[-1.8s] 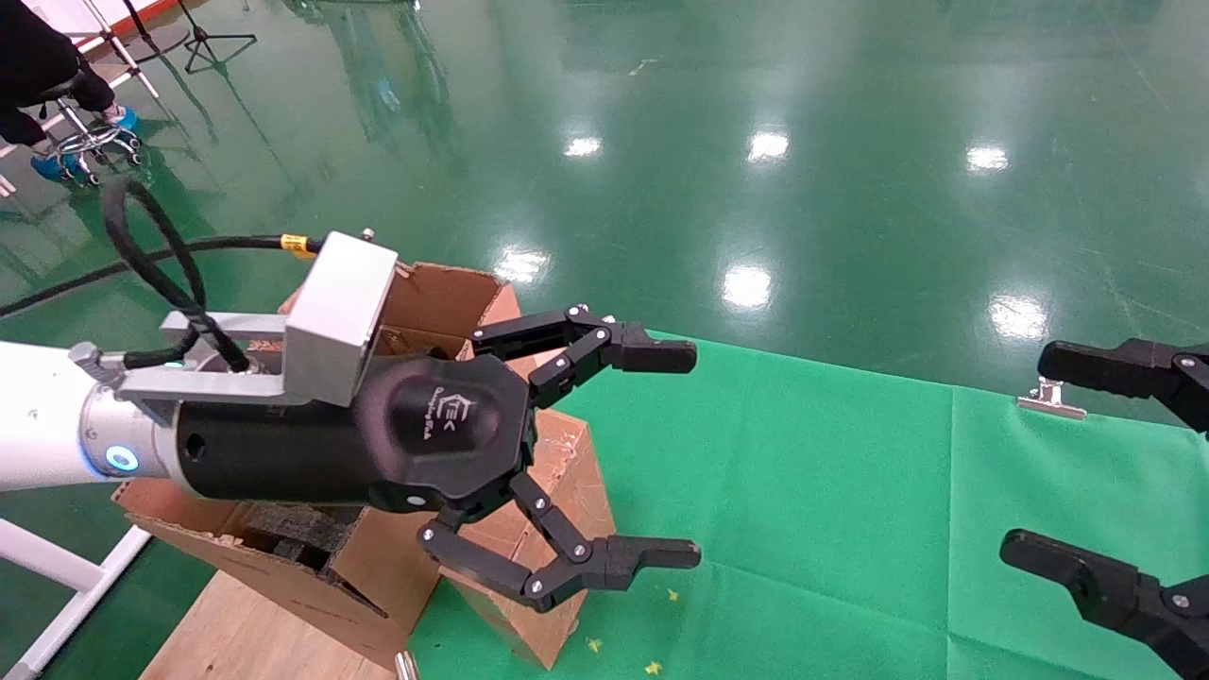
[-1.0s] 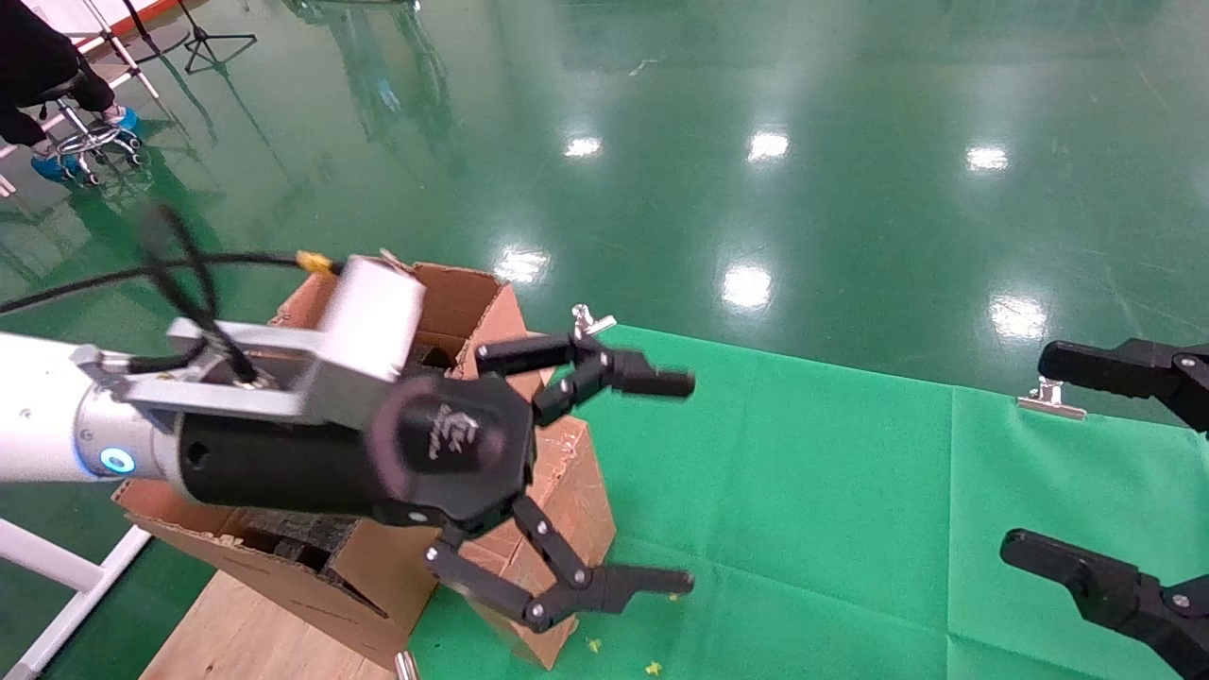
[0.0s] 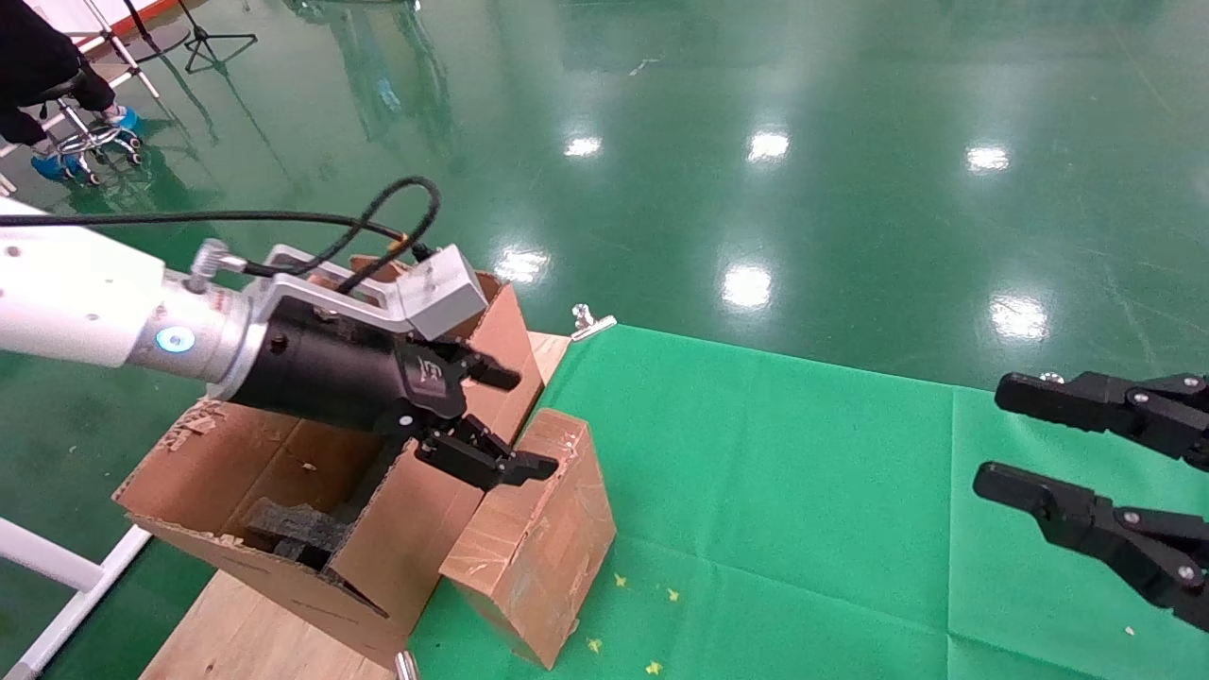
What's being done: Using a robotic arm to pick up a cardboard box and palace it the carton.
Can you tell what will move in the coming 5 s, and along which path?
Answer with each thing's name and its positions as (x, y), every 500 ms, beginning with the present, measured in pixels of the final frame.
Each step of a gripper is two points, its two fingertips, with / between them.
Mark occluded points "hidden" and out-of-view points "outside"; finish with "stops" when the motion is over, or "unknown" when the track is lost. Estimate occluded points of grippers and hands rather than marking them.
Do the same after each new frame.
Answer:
small cardboard box: (531, 536) (531, 536) (531, 536) (530, 536) (530, 533) (507, 365) (284, 258) (257, 332) (287, 426) (298, 441) (305, 443)
robot's left gripper: (558, 469)/(540, 390) (559, 514)/(531, 445) (553, 540)/(528, 470) (553, 538)/(529, 471) (556, 528)/(537, 477) (530, 370)/(519, 347) (312, 202)/(301, 193) (262, 324)/(252, 321) (295, 388)/(286, 384) (309, 424)/(301, 420) (311, 427)/(296, 421)
robot's right gripper: (1190, 544)/outside (1179, 502)/(1187, 467) (1180, 488)/(1182, 479) (1180, 494)/(1184, 473) (1184, 527)/(1200, 448) outside outside stops

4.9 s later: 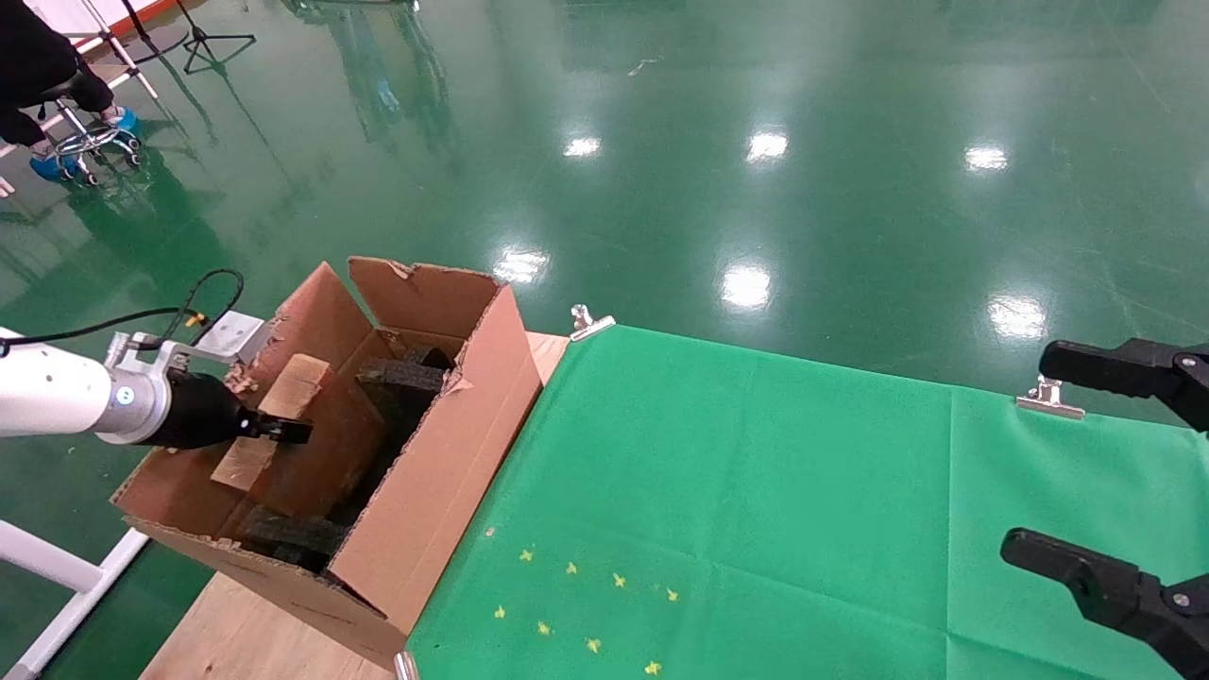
small cardboard box: (302, 444) (314, 440) (332, 457) (353, 485) (353, 485) (353, 485) (353, 485) (353, 485) hidden hidden hidden
robot's left gripper: (310, 426)/(298, 421) (316, 430)/(286, 417) (333, 376)/(287, 354) (354, 336)/(305, 314) (405, 340)/(362, 312) (501, 353)/(465, 308) (587, 387)/(561, 316) (661, 466)/(650, 344) (692, 557)/(695, 381) (690, 547)/(692, 377) (689, 541)/(689, 375)

